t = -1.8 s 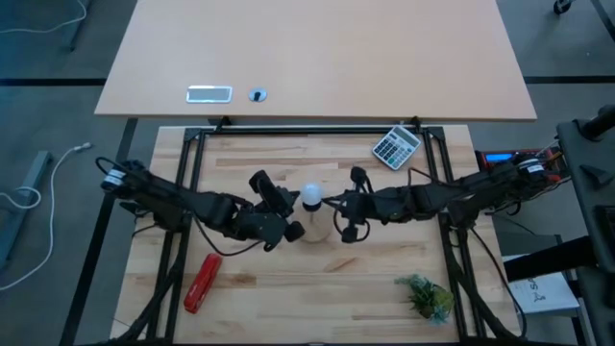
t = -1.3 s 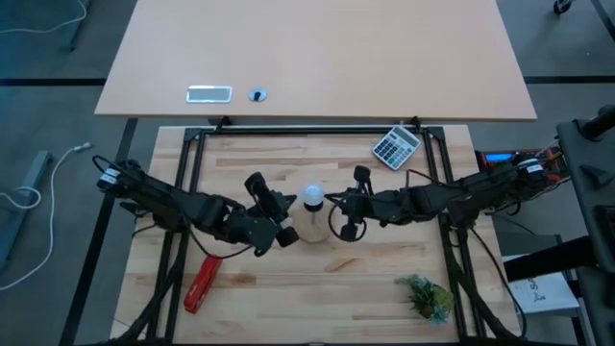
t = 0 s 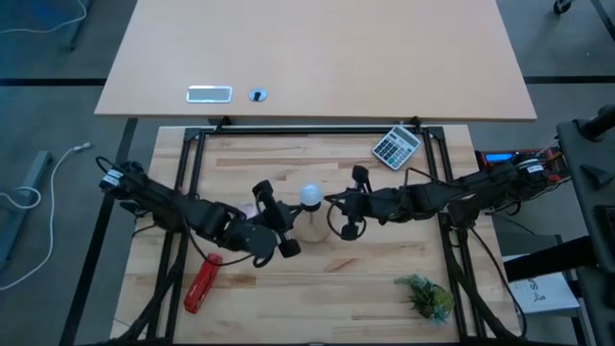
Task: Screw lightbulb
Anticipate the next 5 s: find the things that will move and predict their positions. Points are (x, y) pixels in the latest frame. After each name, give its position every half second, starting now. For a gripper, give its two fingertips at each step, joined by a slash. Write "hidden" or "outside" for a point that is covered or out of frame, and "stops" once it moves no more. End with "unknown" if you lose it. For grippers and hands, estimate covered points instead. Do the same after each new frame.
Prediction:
robot's left gripper: (304, 205)/(304, 205) (290, 215)/(290, 215) (290, 210)/(293, 215) (294, 206)/(299, 216) (301, 206)/(306, 214) (305, 210)/(308, 219) (309, 206)/(315, 217) (310, 204)/(314, 212) (312, 201)/(313, 203) (315, 204)/(316, 206) (312, 207)/(314, 211)
robot's right gripper: (325, 198)/(325, 198) (325, 198)/(325, 198) (322, 204)/(323, 195) (313, 205)/(317, 187) (309, 204)/(313, 185) (309, 204)/(312, 188) (309, 204)/(312, 187) (310, 203)/(312, 188) (310, 201)/(312, 188) (311, 200)/(313, 189) (316, 202)/(318, 190)

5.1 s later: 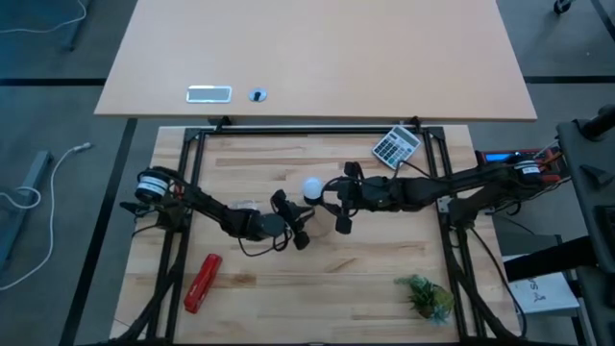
clear lamp cord with pink-white tag: (252, 211) hidden hidden hidden hidden hidden hidden (269, 193) (268, 189) stops
robot's left gripper: (312, 209)/(314, 212) (308, 217)/(310, 223) (294, 202)/(294, 203) (306, 200)/(306, 200) (316, 200)/(316, 200) (307, 204)/(307, 204) (306, 194)/(306, 194) (306, 191)/(306, 191) (305, 193)/(305, 193) (301, 203)/(302, 205) (301, 197)/(305, 206)
robot's right gripper: (317, 202)/(320, 189) (321, 201)/(323, 189) (326, 192)/(328, 185) (324, 187)/(324, 186) (322, 190)/(322, 190) (323, 189)/(323, 189) (323, 189)/(323, 189) (321, 197)/(321, 197) (320, 198)/(320, 198) (325, 197)/(325, 197) (323, 204)/(324, 197)

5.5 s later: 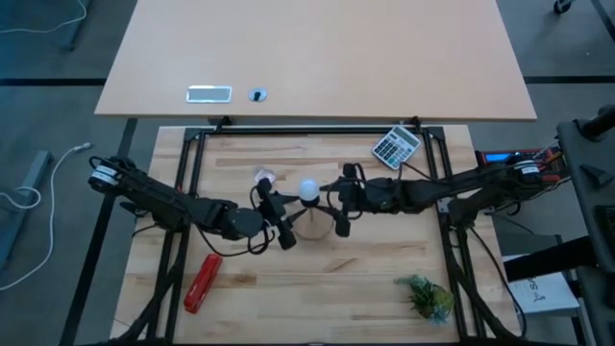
robot's right gripper: (314, 205)/(317, 190) (314, 200)/(317, 185) (311, 200)/(313, 187) (312, 200)/(315, 186) (321, 203)/(324, 188) (333, 194)/(335, 176) (328, 199)/(326, 176) (318, 201)/(316, 177) (313, 204)/(311, 179) stops

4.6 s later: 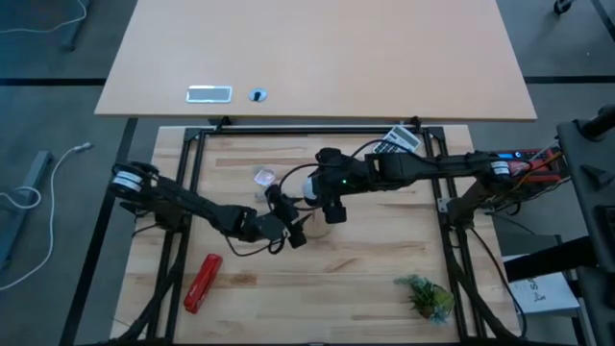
white light bulb: (313, 188) (313, 188) (314, 190) (317, 195) (317, 204) (314, 210) (307, 212) stops
lamp stand with round wooden base: (313, 216) (313, 216) (314, 217) (317, 222) (316, 230) (312, 236) stops
clear lamp cord with pink-white tag: (269, 186) (269, 186) (269, 186) (274, 185) (282, 186) stops
robot's left gripper: (303, 199)/(310, 212) (310, 197)/(316, 209) (316, 205)/(317, 207) (319, 216)/(320, 218) (317, 226)/(317, 229) (312, 229)/(312, 232) (311, 226)/(311, 228) stops
robot's right gripper: (312, 201)/(310, 179) (312, 200)/(310, 180) (312, 200)/(311, 180) (315, 204)/(311, 186) (320, 211)/(313, 192) (321, 214)/(313, 194) (323, 207)/(317, 185) (323, 212)/(318, 190) (317, 218)/(311, 192) (311, 223)/(305, 196) (306, 226)/(302, 201)

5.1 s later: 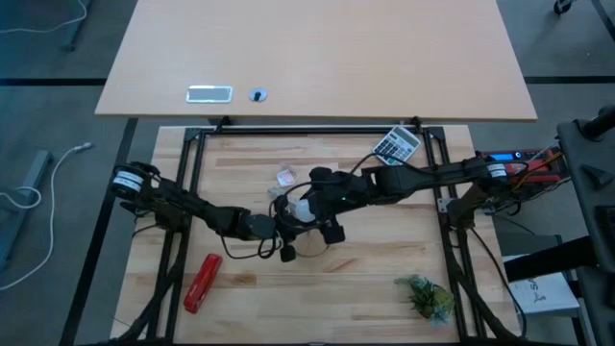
robot's left gripper: (309, 224)/(309, 227) (310, 225)/(310, 228) (311, 233)/(311, 235) (311, 235)/(311, 237) (310, 234)/(310, 237) (308, 231)/(308, 239) (299, 229)/(300, 237) (288, 223)/(288, 224) (286, 218)/(286, 218) (288, 210)/(288, 210) (293, 212)/(293, 212)
robot's right gripper: (306, 225)/(302, 201) (306, 220)/(303, 202) (309, 224)/(302, 207) (312, 226)/(302, 209) (317, 225)/(307, 203) (335, 220)/(327, 198) (342, 224)/(338, 207) (330, 217)/(330, 205) (327, 215)/(327, 215) (320, 221)/(320, 221) (319, 219)/(319, 219)

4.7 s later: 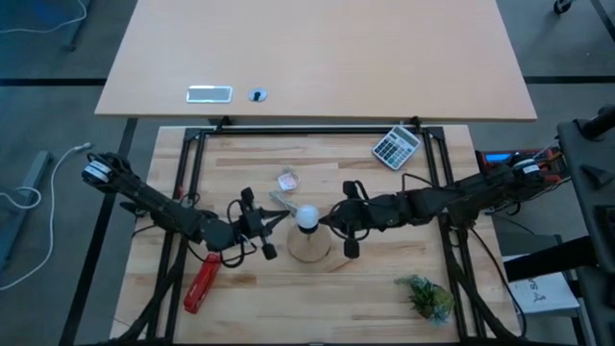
robot's left gripper: (290, 211)/(290, 211) (294, 214)/(294, 214) (296, 217)/(296, 217) (296, 220)/(296, 220) (290, 213)/(290, 213) (292, 214)/(292, 214) (302, 217)/(302, 217) (304, 223)/(304, 223) (295, 205)/(295, 205) (301, 215)/(301, 215) (302, 219)/(302, 219)

